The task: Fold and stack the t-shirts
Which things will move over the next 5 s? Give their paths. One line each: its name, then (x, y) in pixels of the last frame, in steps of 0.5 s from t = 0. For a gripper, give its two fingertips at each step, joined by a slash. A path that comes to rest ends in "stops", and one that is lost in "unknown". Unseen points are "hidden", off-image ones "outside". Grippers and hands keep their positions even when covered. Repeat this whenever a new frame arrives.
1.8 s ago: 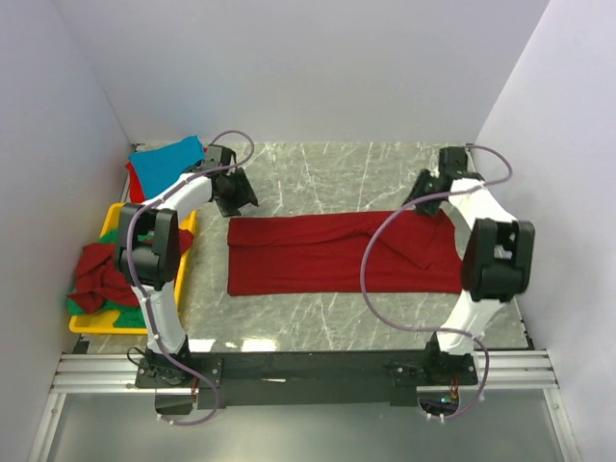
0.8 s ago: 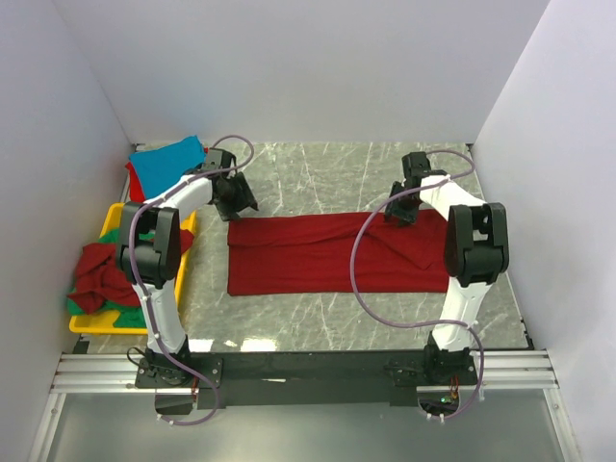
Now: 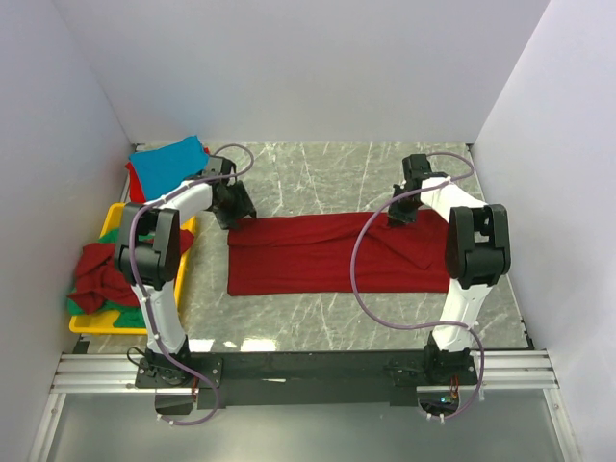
robot's left gripper: (240, 227)/(256, 218) (239, 230)/(256, 221) (237, 233)/(254, 225) (236, 234)/(254, 228) (236, 235)/(254, 229) (237, 228)/(255, 221) (237, 231)/(254, 224) (236, 230)/(254, 224) (249, 222)/(267, 217) (248, 233)/(265, 228) (242, 251)/(260, 245)
robot's right gripper: (389, 225)/(389, 225) (389, 229)/(389, 229) (379, 245)/(379, 245) (371, 259)/(371, 259) (364, 253)/(375, 257) (390, 240)/(400, 245) (390, 258)/(401, 262) (393, 260)/(403, 265) (403, 258)/(413, 263) (407, 245)/(417, 249) (406, 216)/(415, 221)

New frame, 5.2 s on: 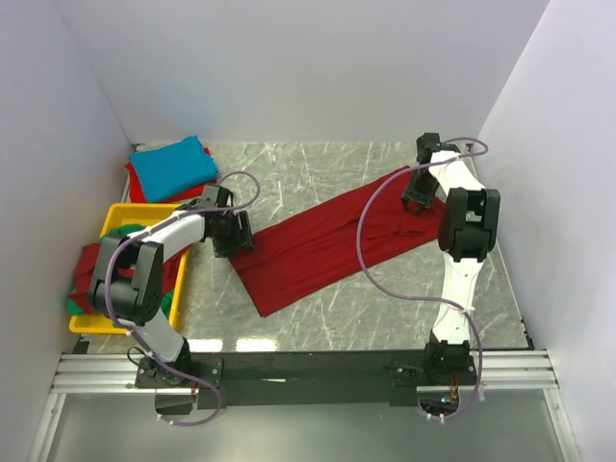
dark red t-shirt: (341, 240) (341, 240) (342, 241) (343, 242) (338, 244) (335, 250) stops
robot's left gripper: (238, 256)/(256, 250) (245, 252)/(263, 248) (246, 266)/(263, 262) (252, 275)/(269, 271) (265, 298)/(284, 296) (288, 326)/(306, 327) (293, 314)/(315, 315) (258, 301)/(282, 296) (249, 310)/(273, 305) (253, 312)/(276, 308) (255, 312)/(275, 308)
robot's right gripper: (407, 210)/(416, 214) (407, 201)/(417, 206) (389, 218)/(399, 223) (386, 227)/(396, 231) (380, 212)/(390, 216) (365, 206)/(374, 209) (356, 203)/(367, 207) (355, 223)/(368, 227) (348, 323)/(362, 327) (340, 348)/(354, 353) (338, 353)/(352, 358)

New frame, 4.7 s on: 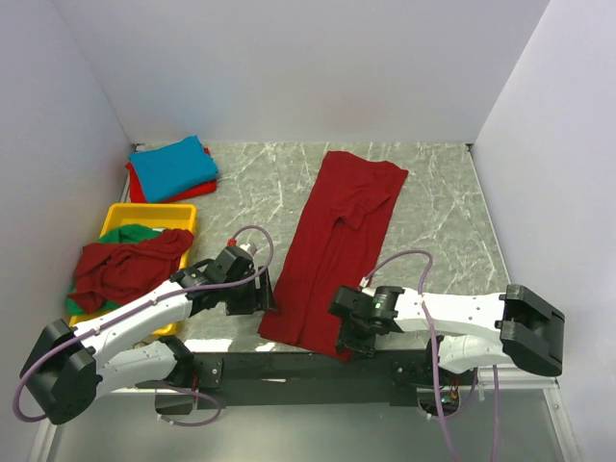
dark red t-shirt: (334, 251) (334, 251) (334, 251) (334, 251) (334, 251) (338, 249) (342, 241) (343, 231) (345, 222) (347, 216) (347, 216)
robot's left gripper: (253, 312)/(276, 308) (256, 313)/(274, 310) (256, 321)/(272, 319) (256, 330)/(270, 328) (265, 333)/(268, 332) (275, 318)/(275, 318) (285, 302)/(285, 302) (296, 270)/(296, 270) (308, 232)/(308, 232) (311, 211)/(311, 211) (300, 211)/(319, 204)
robot's right gripper: (338, 351)/(352, 356) (342, 355)/(350, 358) (346, 357)/(346, 357) (348, 357)/(348, 357) (348, 357)/(348, 357) (354, 349)/(354, 349) (361, 325)/(361, 325) (370, 294)/(370, 294) (380, 259)/(380, 259) (384, 234)/(384, 234) (378, 226)/(389, 230)

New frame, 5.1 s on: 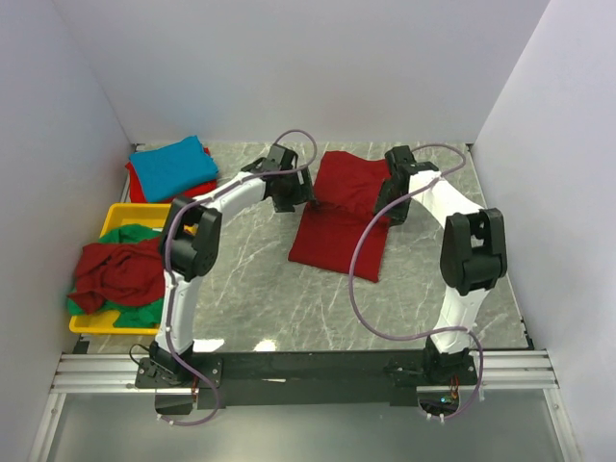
dark red t-shirt: (347, 216) (347, 216) (347, 216) (347, 216) (347, 216) (347, 216) (347, 216) (348, 216) (341, 232) (329, 262) (326, 268)
robot's left gripper: (296, 211)/(317, 203) (285, 233)/(306, 226) (284, 248)/(304, 242) (282, 253)/(302, 247) (284, 254)/(303, 249) (288, 255)/(297, 253) (293, 258)/(297, 257) (294, 257)/(294, 257) (289, 258)/(289, 258) (276, 306)/(276, 306) (274, 303)/(274, 303)
robot's right gripper: (377, 220)/(389, 225) (378, 233)/(391, 238) (374, 267)/(387, 272) (370, 274)/(381, 279) (371, 277)/(373, 278) (371, 277)/(372, 278) (371, 278)/(371, 278) (374, 278)/(374, 278) (383, 276)/(383, 276) (381, 314)/(381, 314) (383, 305)/(383, 305)

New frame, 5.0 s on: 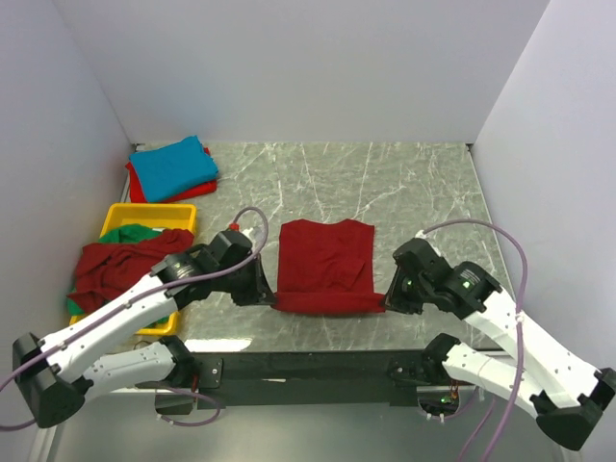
dark red t-shirt: (326, 268) (329, 262) (331, 256) (329, 250) stops
robot's left gripper: (275, 301)/(275, 301) (282, 267)/(282, 267) (283, 243)/(283, 243) (282, 228)/(282, 228) (282, 229)/(282, 229) (269, 233)/(288, 225) (265, 235)/(288, 225) (269, 257)/(289, 248) (276, 258)/(293, 249) (278, 258)/(293, 249) (295, 251)/(303, 247)
robot's right gripper: (382, 304)/(382, 304) (382, 264)/(382, 264) (380, 239)/(380, 239) (374, 219)/(374, 219) (370, 221)/(370, 221) (362, 219)/(375, 222) (356, 209)/(382, 214) (327, 253)/(352, 256) (323, 271)/(346, 274) stops

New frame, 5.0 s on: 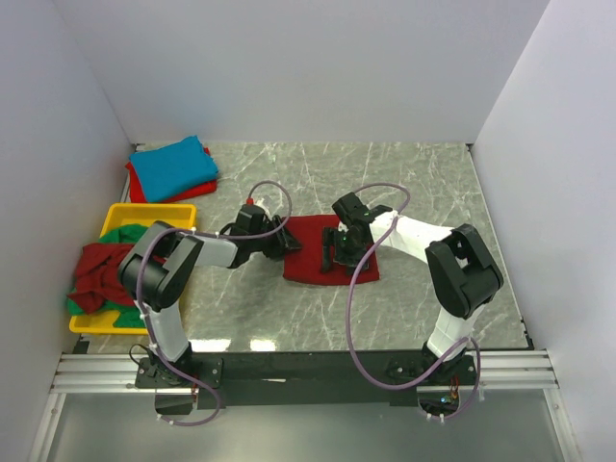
dark red t-shirt: (329, 250) (325, 246) (289, 225) (259, 203) (226, 179) (195, 161) (177, 150) (167, 150) (176, 147) (175, 144) (173, 140)
robot's left gripper: (295, 251)/(302, 248) (296, 243)/(296, 243) (263, 212)/(263, 212) (228, 179)/(228, 179) (207, 153)/(207, 153) (170, 141)/(170, 141) (147, 136)/(147, 136) (133, 145)/(133, 145) (153, 133)/(153, 133) (158, 114)/(158, 114) (156, 114)/(156, 114)
robot's right gripper: (322, 271)/(345, 274) (321, 270)/(346, 272) (328, 257)/(353, 257) (331, 234)/(356, 236) (327, 227)/(352, 230) (323, 222)/(348, 224) (321, 220)/(345, 223) stops

